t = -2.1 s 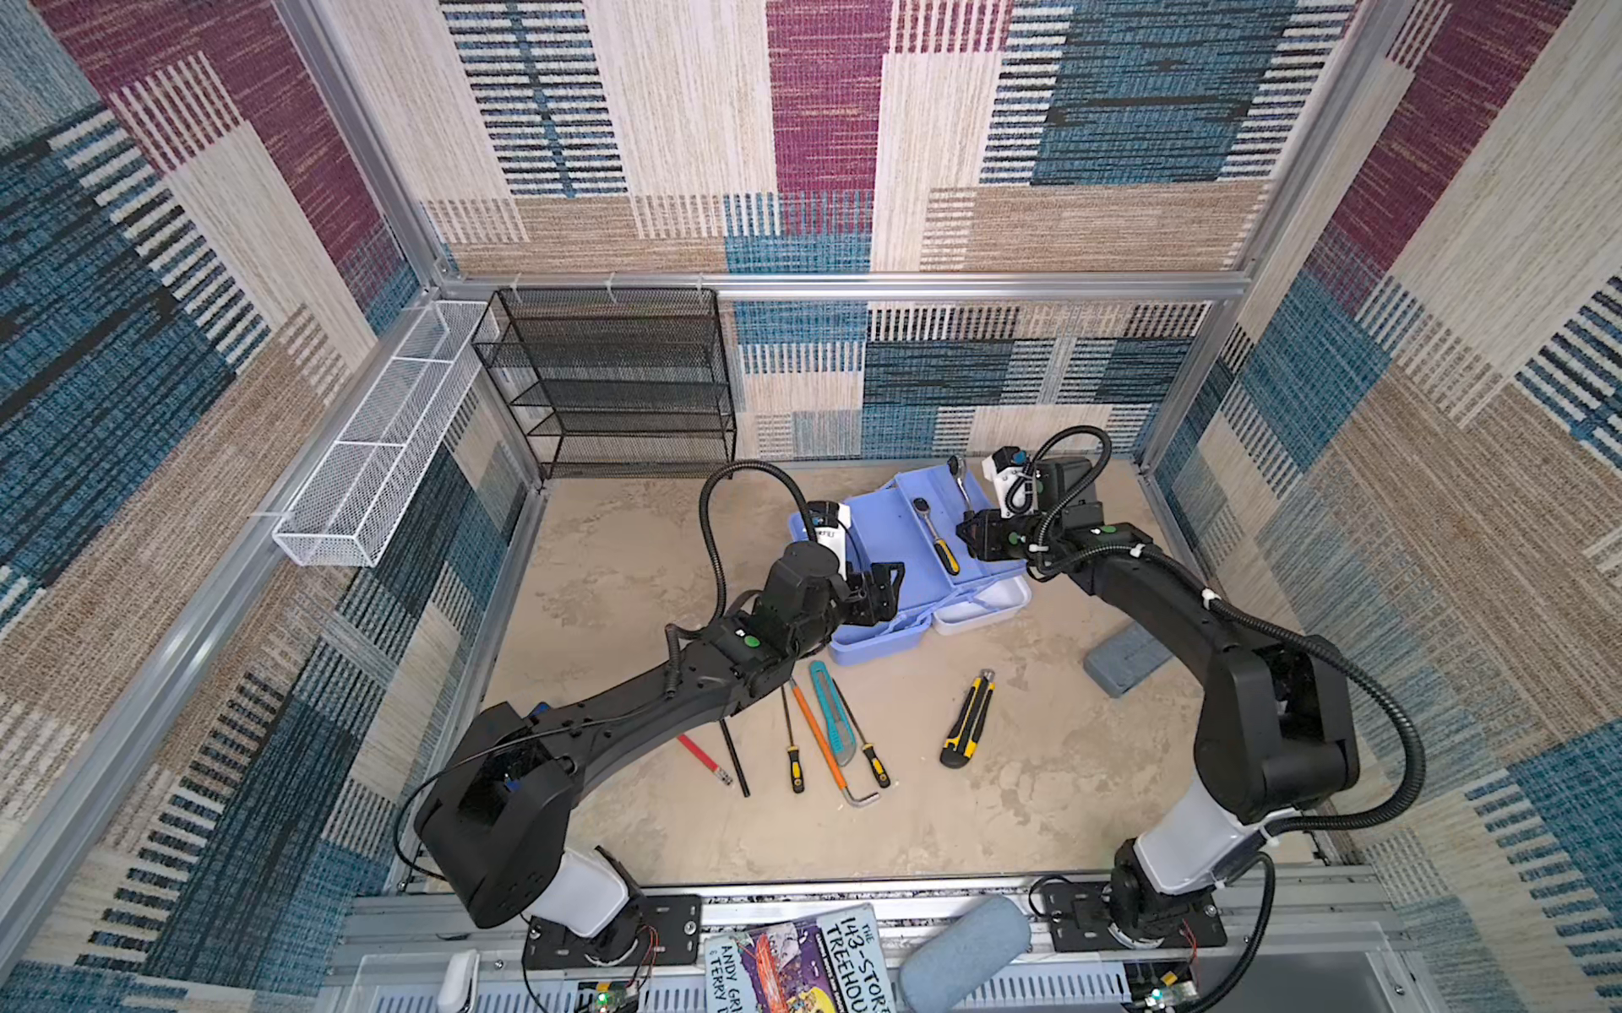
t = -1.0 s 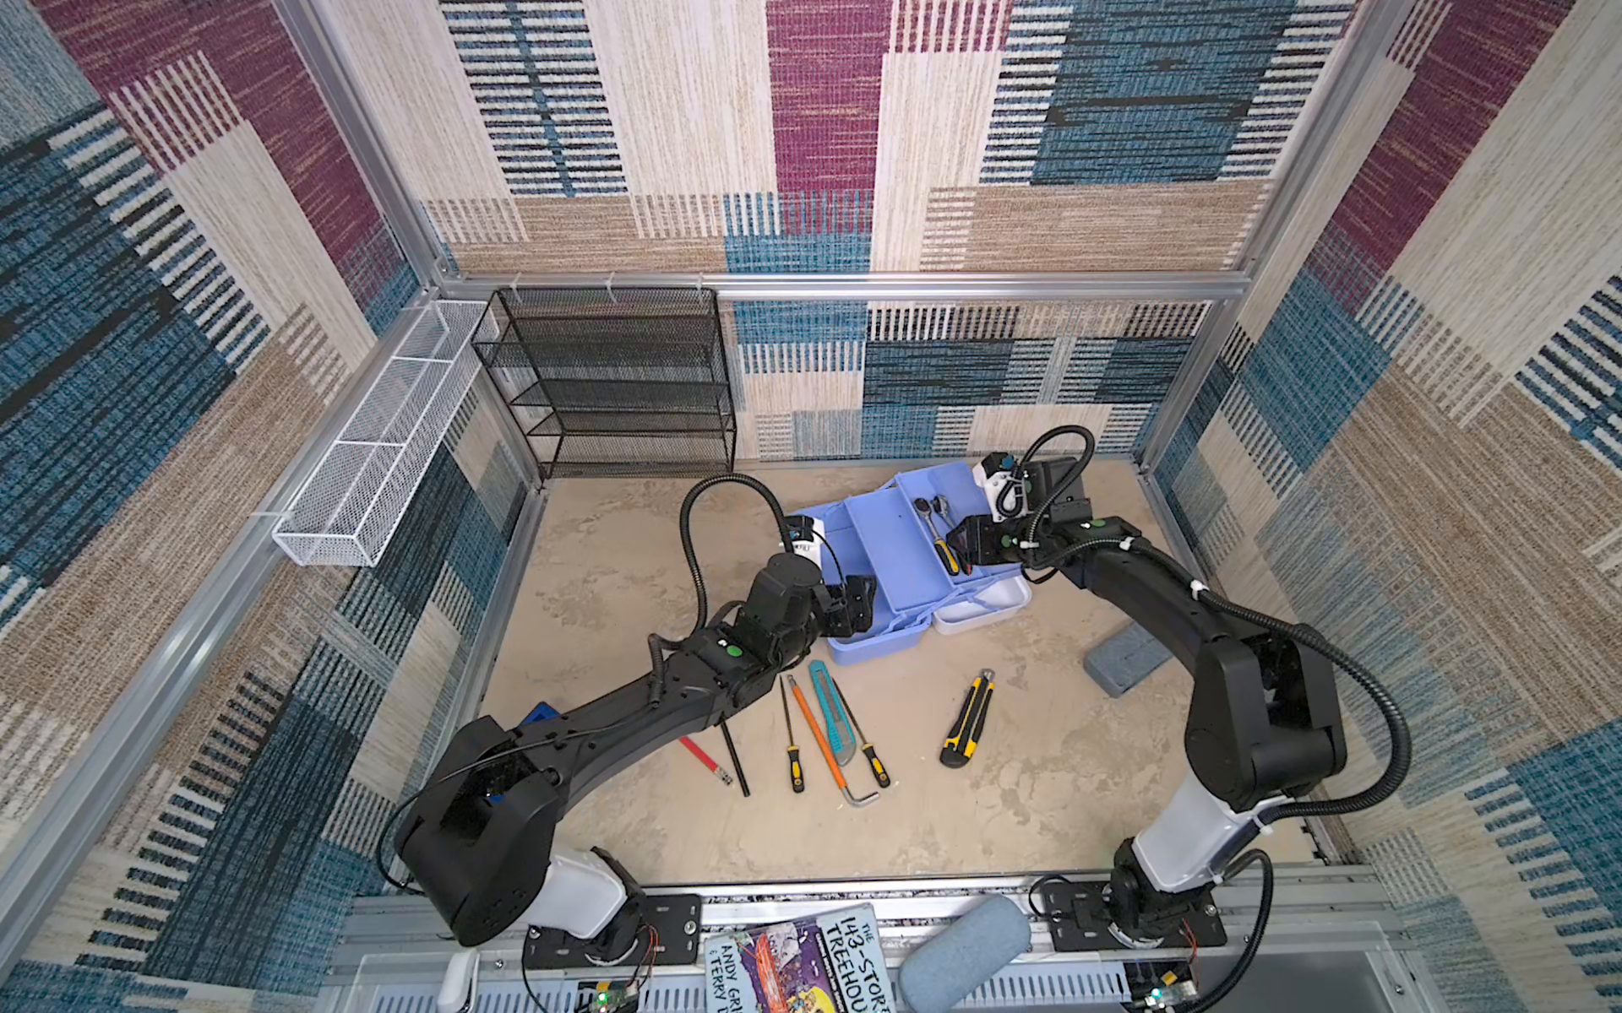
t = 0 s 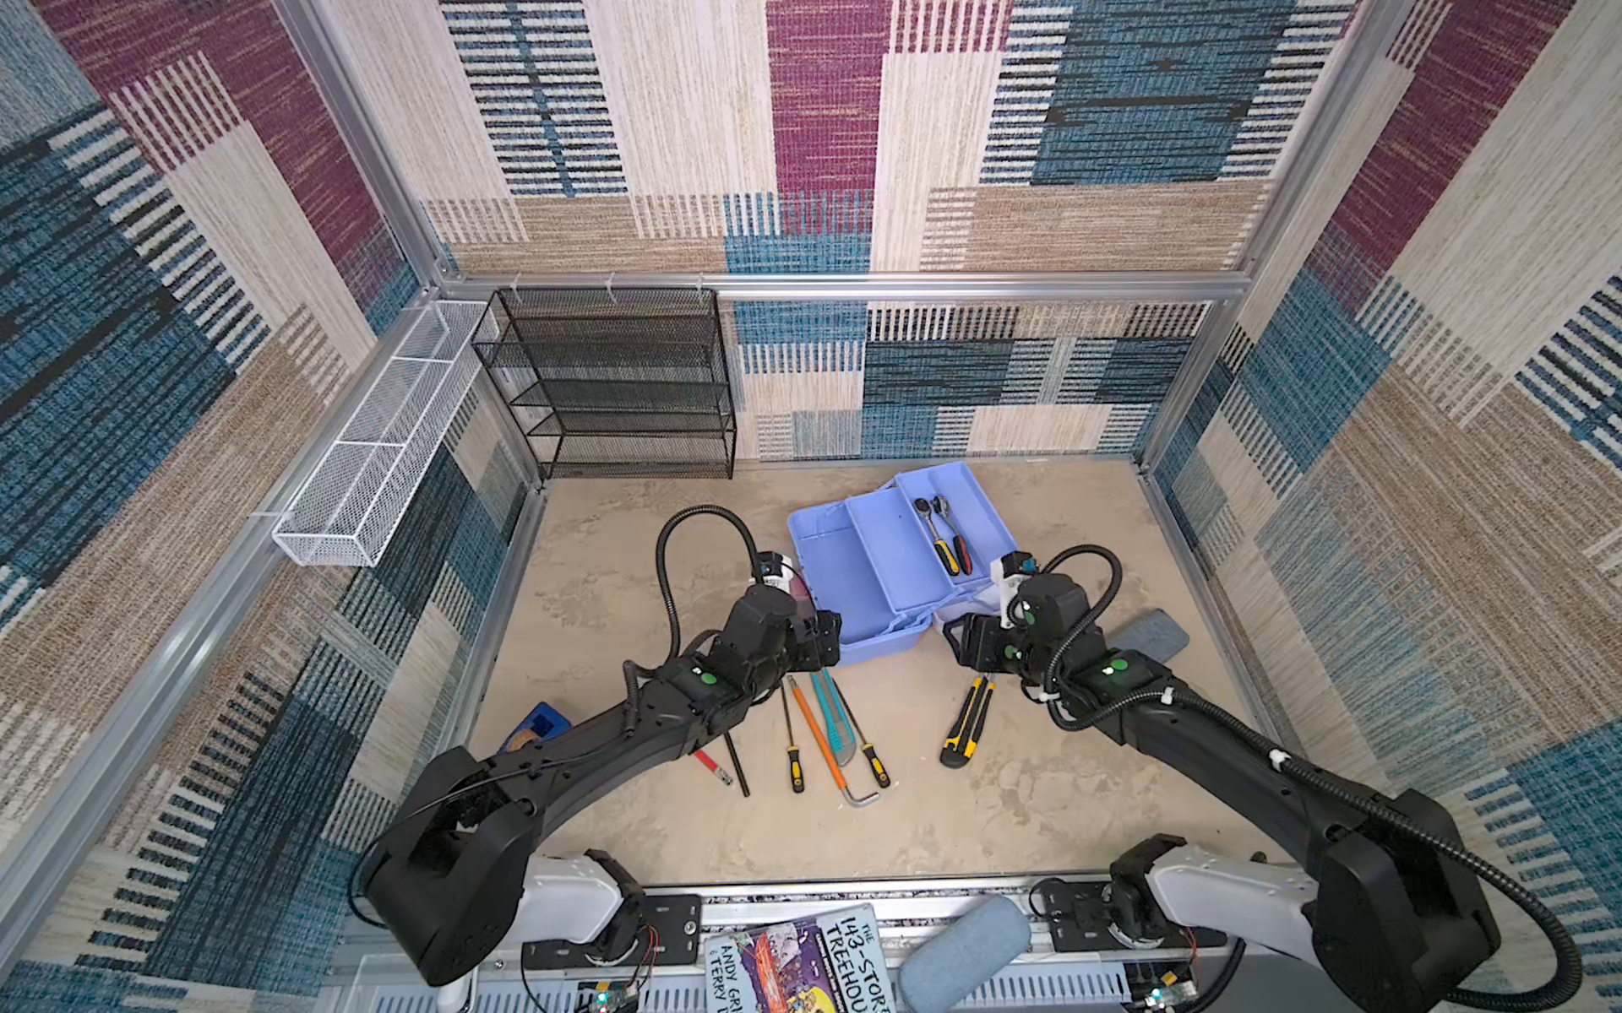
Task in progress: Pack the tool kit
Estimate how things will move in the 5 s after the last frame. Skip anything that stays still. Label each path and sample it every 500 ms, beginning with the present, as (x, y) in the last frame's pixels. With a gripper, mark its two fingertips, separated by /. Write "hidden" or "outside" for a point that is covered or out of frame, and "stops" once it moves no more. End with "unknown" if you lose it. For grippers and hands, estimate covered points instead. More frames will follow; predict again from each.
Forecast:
large black and yellow screwdriver: (862, 734) (862, 734) (862, 734) hidden (911, 708) (912, 676) (907, 646) (971, 567) (1001, 524) (987, 523) (977, 523)
robot's left gripper: (787, 623)/(839, 619) (742, 652)/(795, 643) (729, 661)/(783, 650) (722, 665)/(776, 654) (715, 676)/(769, 665) (709, 687)/(763, 673) (711, 689)/(763, 674) (724, 691)/(776, 679) (727, 697)/(778, 686) stops
robot's right gripper: (944, 629)/(979, 632) (876, 735)/(913, 725) (863, 766)/(891, 755) (881, 746)/(891, 742) (907, 721)/(917, 719) (918, 679)/(926, 675) (913, 653)/(920, 648) (963, 564)/(971, 562) (994, 528)/(1003, 526) (984, 523)/(993, 523) (974, 527)/(987, 527)

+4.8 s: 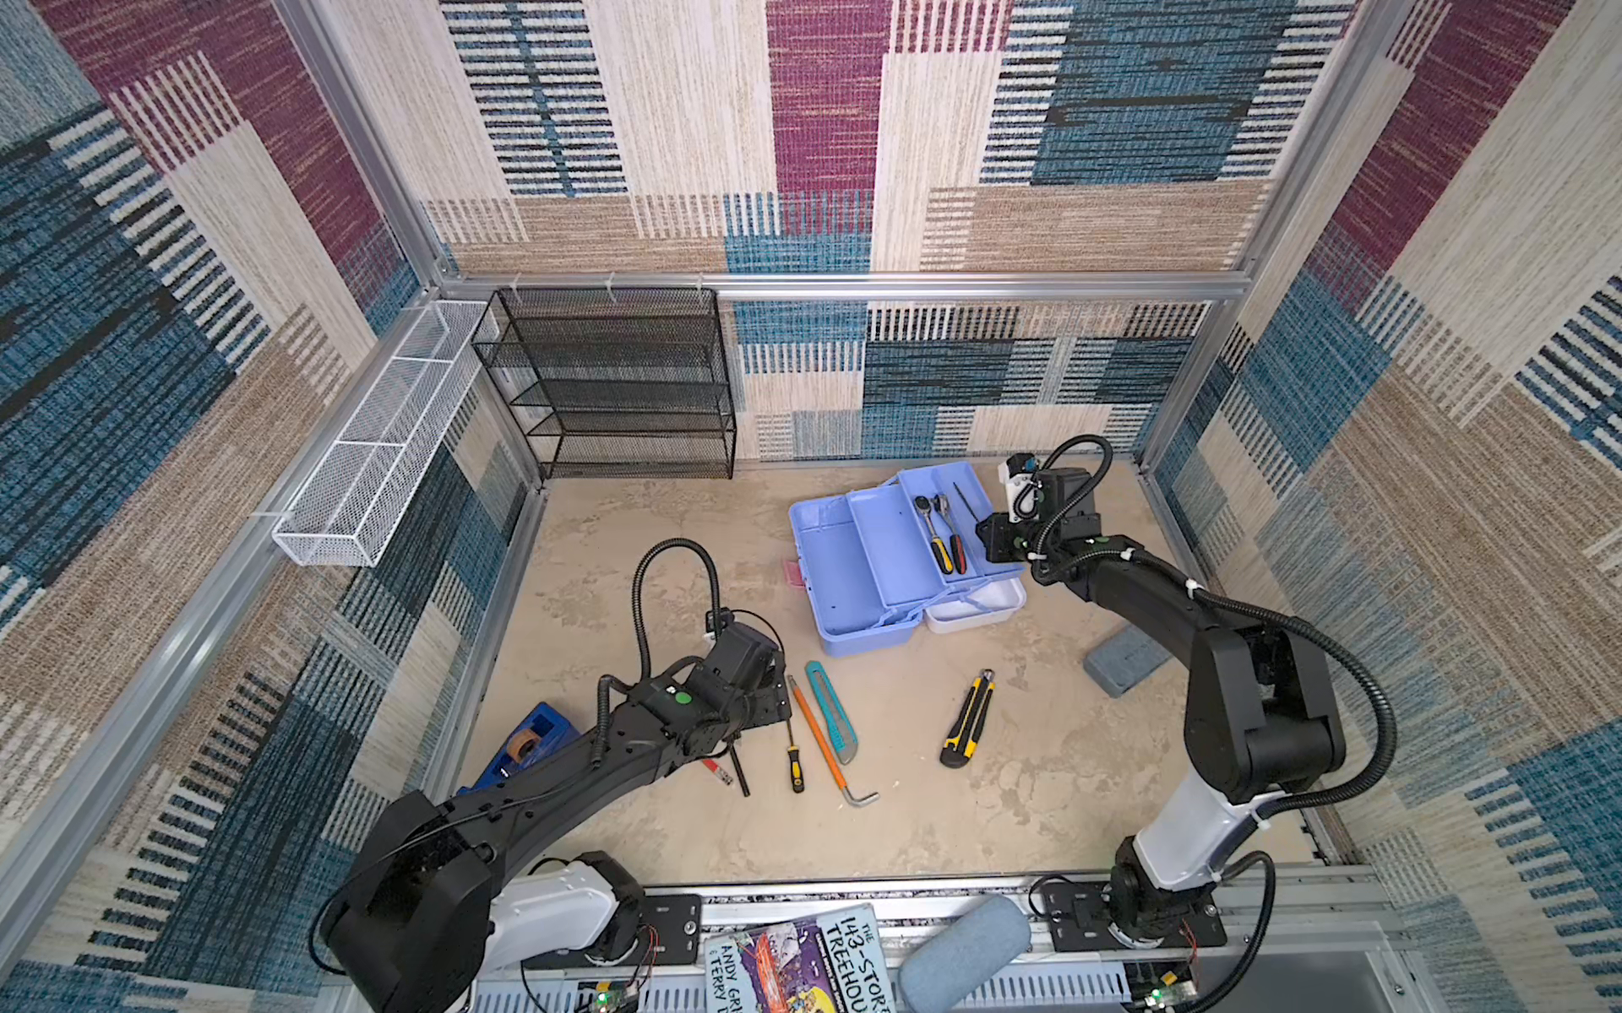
robot's left gripper: (730, 700)/(782, 689) (734, 722)/(785, 713) (751, 751)/(791, 745) (766, 760)/(804, 757) (781, 760)/(801, 759) (778, 757)/(787, 756) (778, 718)/(786, 718) (812, 668)/(820, 668) (875, 634)/(883, 635) (904, 630)/(912, 631) (912, 627)/(920, 628)
robot's right gripper: (977, 528)/(987, 527) (974, 522)/(992, 521) (977, 523)/(1014, 521) (981, 532)/(1026, 530) (987, 533)/(1036, 531) (983, 544)/(1030, 541) (963, 549)/(1000, 546) (958, 558)/(993, 558) (941, 571)/(969, 571) (911, 576)/(933, 576) (903, 578)/(909, 578)

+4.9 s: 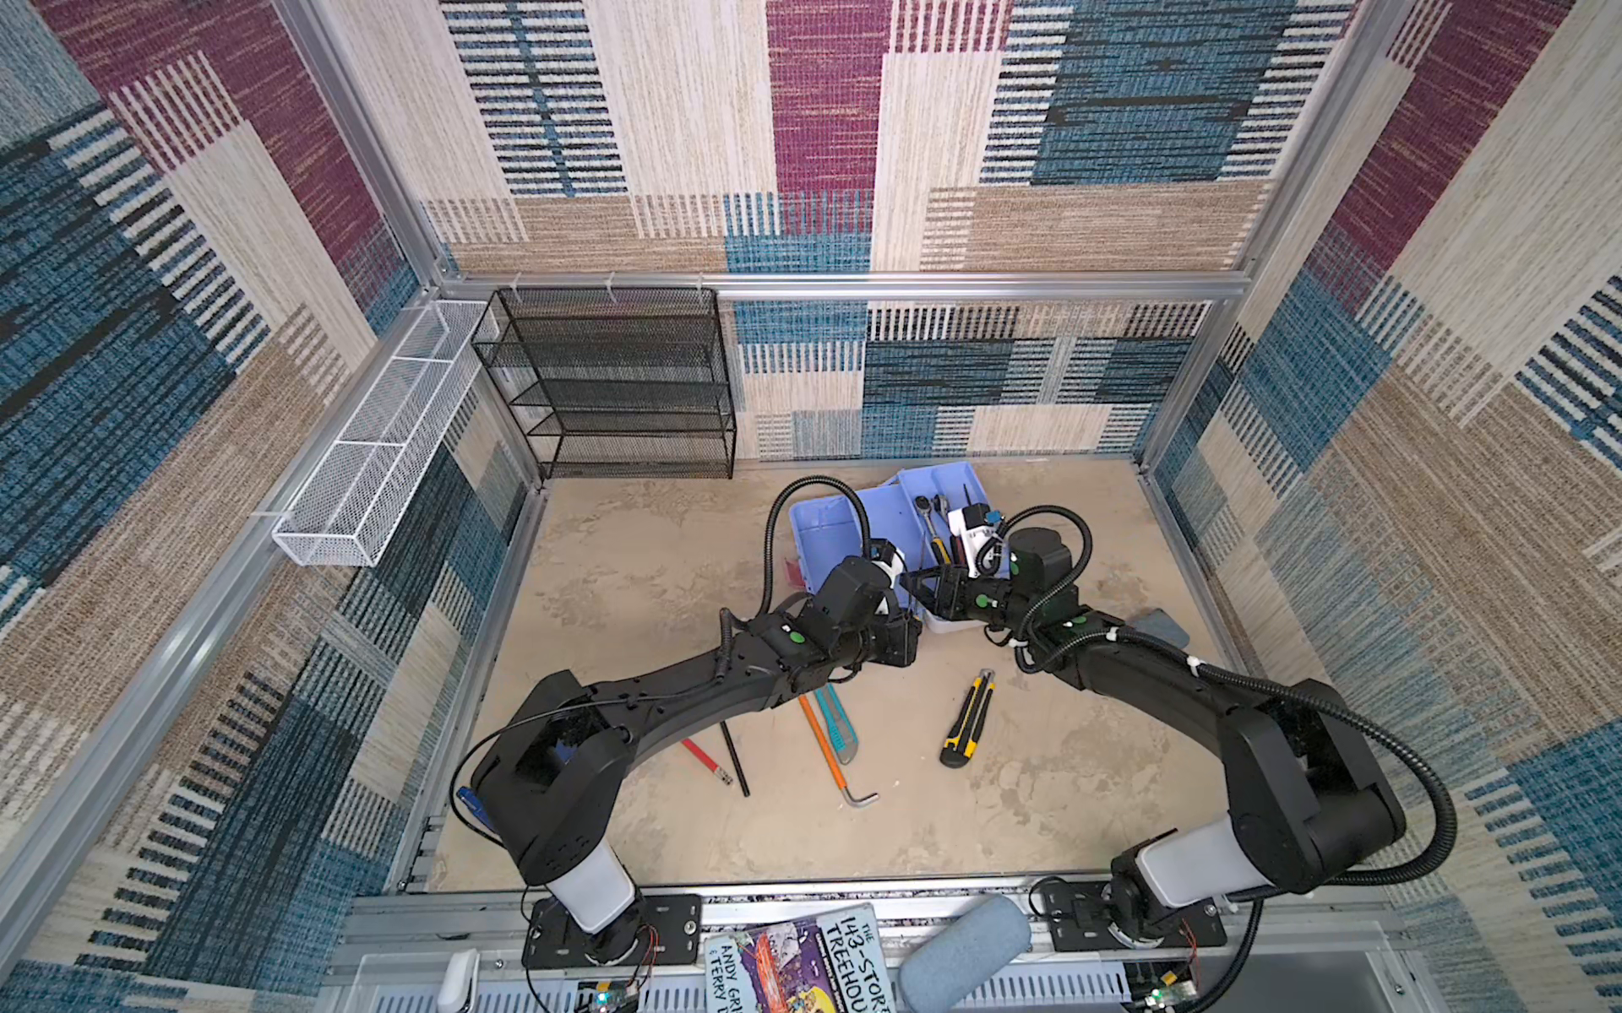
slim black and yellow screwdriver: hidden (910, 603) (911, 596) (948, 544) (999, 496) (1000, 509) (999, 520) (992, 528) stops
robot's left gripper: (911, 626)/(919, 627) (913, 626)/(920, 627) (894, 621)/(921, 625) (865, 623)/(910, 627) (819, 626)/(867, 627) (809, 633)/(857, 634) (807, 633)/(855, 633) (807, 634)/(855, 633) (801, 639)/(849, 638) (781, 652)/(830, 649) (766, 661)/(815, 657)
robot's right gripper: (902, 578)/(912, 578) (905, 578)/(907, 579) (900, 571)/(902, 571) (914, 544)/(916, 544) (989, 474)/(992, 474) (995, 488)/(998, 488) (982, 502)/(996, 500) (985, 494)/(1011, 491) (1003, 557)/(1040, 562) (983, 617)/(1025, 630) (959, 681)/(1001, 696)

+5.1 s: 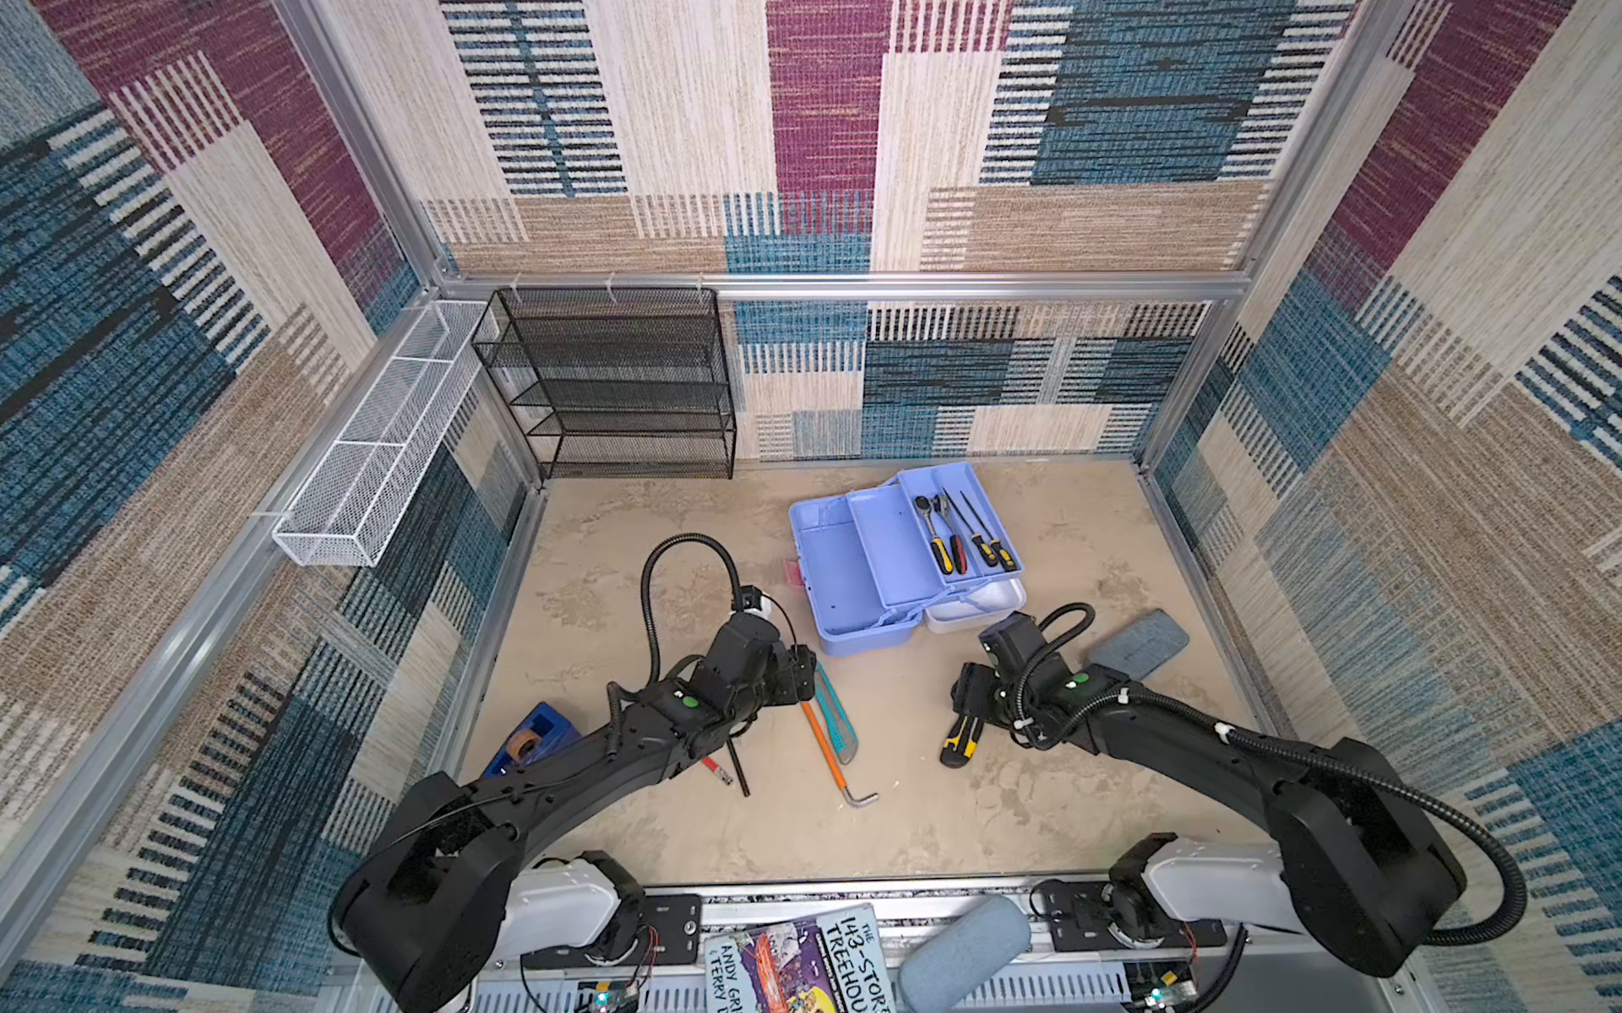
yellow and black utility knife: (966, 719) (966, 719) (966, 719) (972, 719) (973, 719) (968, 721) (963, 717) (953, 713) (942, 709) (919, 700) (884, 667)
robot's right gripper: (954, 691)/(997, 705) (953, 703)/(992, 714) (962, 705)/(991, 710) (960, 696)/(982, 697) (950, 703)/(990, 702) (950, 711)/(980, 709) (949, 709)/(972, 707) (938, 698)/(961, 696) (928, 698)/(950, 697) (908, 695)/(930, 693) (870, 656)/(892, 653)

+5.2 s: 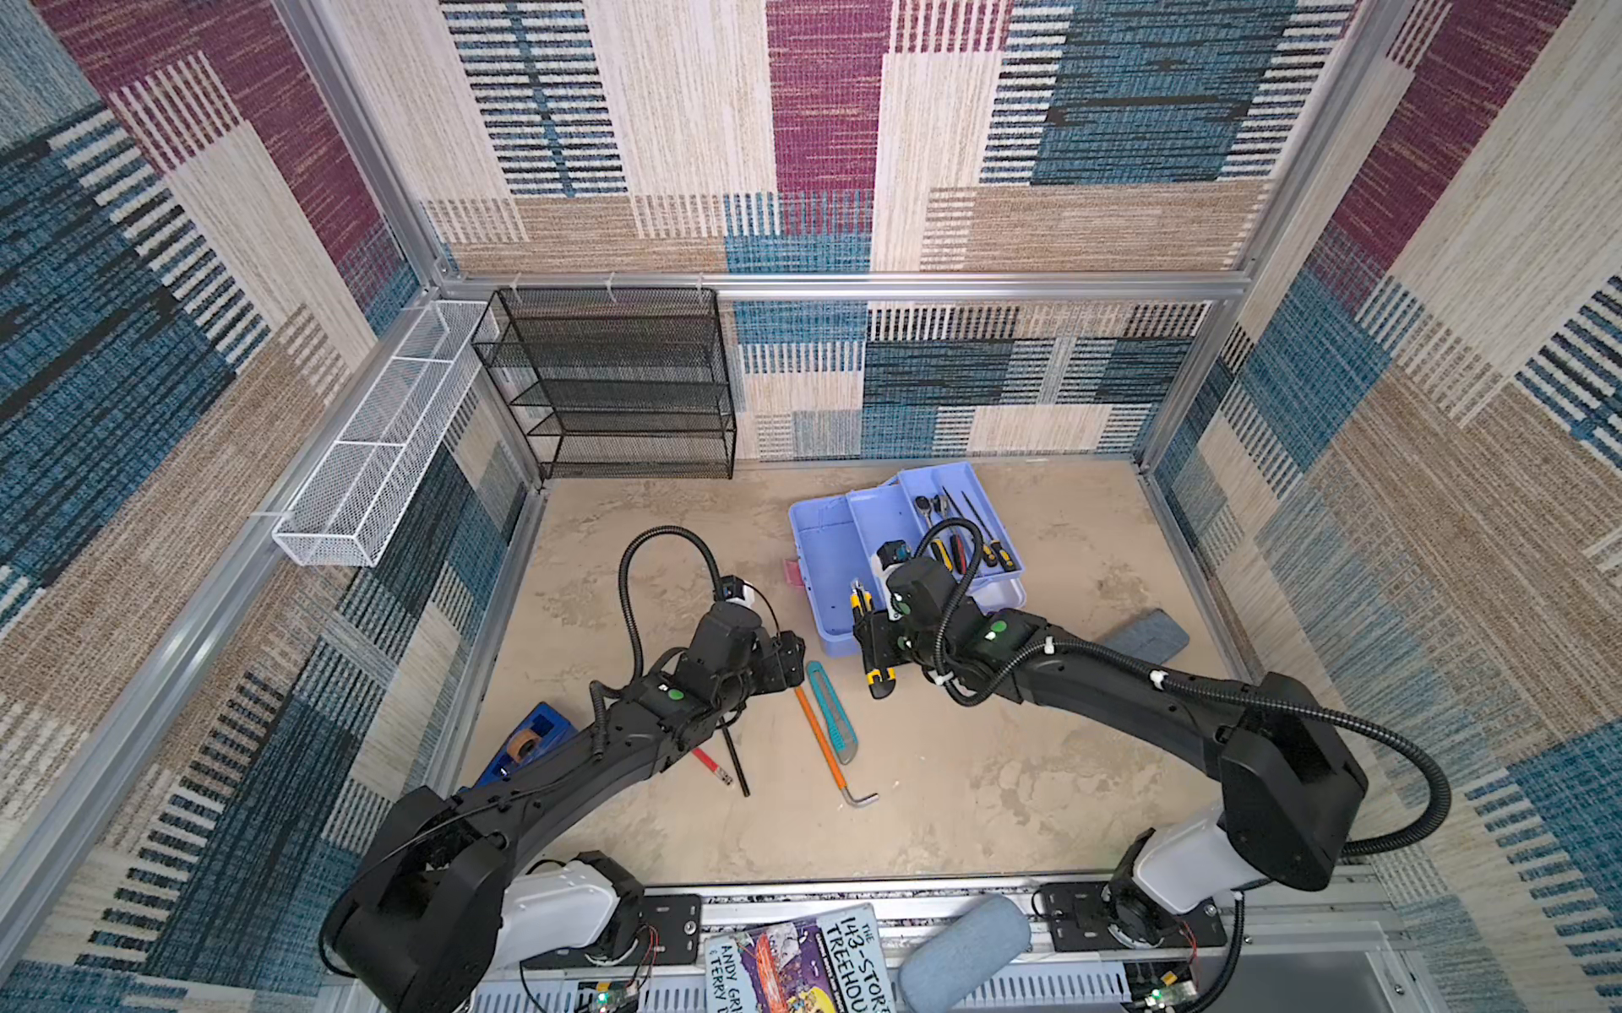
yellow and black utility knife: (869, 641) (882, 569) (890, 535) (890, 542) (892, 542) (898, 542) (907, 542) hidden (907, 542) stops
robot's right gripper: (857, 629)/(878, 625) (874, 546)/(895, 541) (879, 526)/(899, 521) (872, 534)/(902, 525) (874, 534)/(887, 531) (871, 545)/(881, 543) (884, 543)/(898, 540) (867, 554)/(895, 547) (840, 657)/(876, 642) (821, 705)/(858, 686) (827, 716)/(853, 701)

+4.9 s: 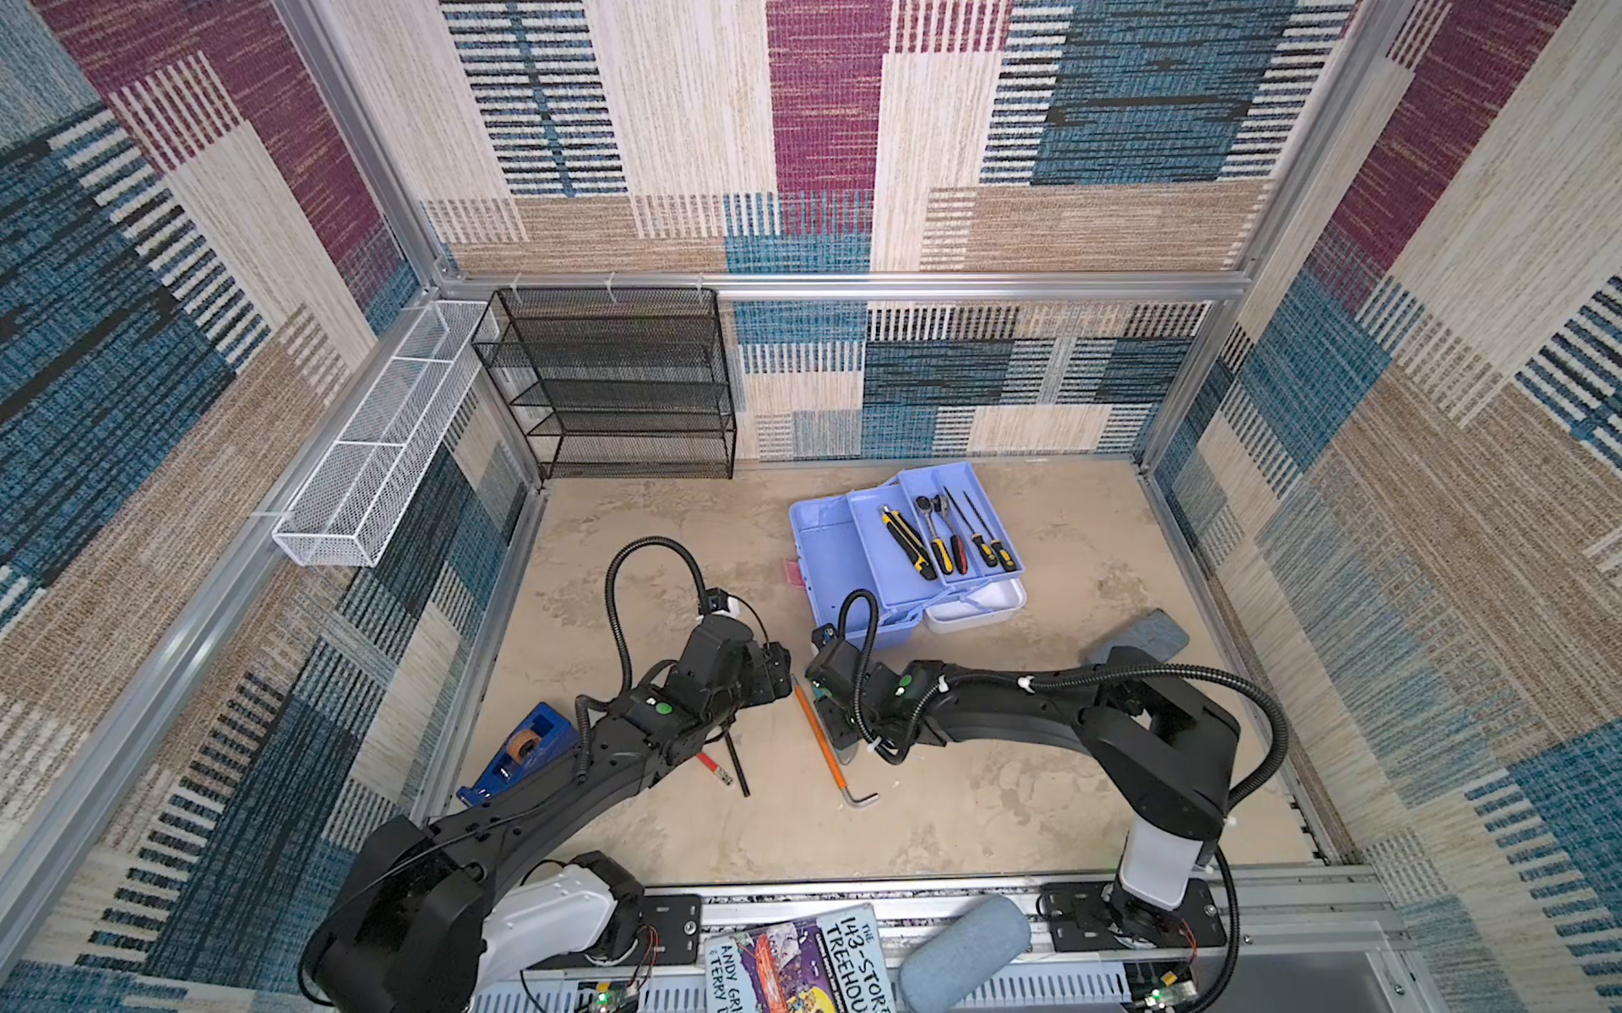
teal utility knife: (831, 712) (831, 712) (834, 712) (862, 711) (893, 698) (901, 679) (884, 640) (893, 599) (893, 550) (882, 535) (879, 549)
robot's right gripper: (824, 714)/(854, 698) (825, 718)/(852, 702) (826, 713)/(842, 702) (853, 709)/(870, 700) (889, 695)/(907, 688) (894, 679)/(912, 672) (872, 647)/(889, 640) (873, 617)/(891, 611) (889, 540)/(907, 537) (871, 528)/(888, 524) (865, 536)/(893, 530)

